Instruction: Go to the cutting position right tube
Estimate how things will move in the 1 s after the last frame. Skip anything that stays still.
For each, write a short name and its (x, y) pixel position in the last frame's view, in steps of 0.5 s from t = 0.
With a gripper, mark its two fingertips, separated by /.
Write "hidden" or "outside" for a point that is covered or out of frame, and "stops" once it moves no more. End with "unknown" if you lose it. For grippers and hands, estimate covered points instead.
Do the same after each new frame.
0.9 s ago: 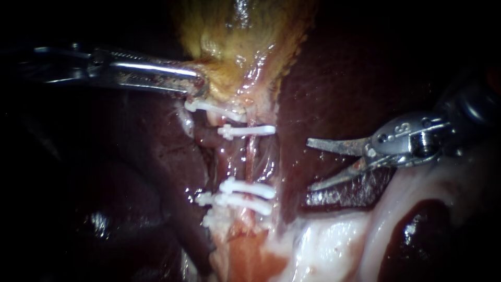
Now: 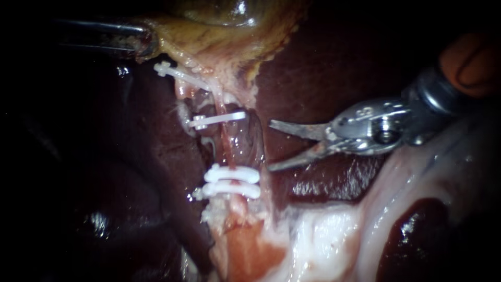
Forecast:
right gripper: (270, 124)/(268, 168) (217, 128)/(201, 160) (190, 135)/(174, 165)

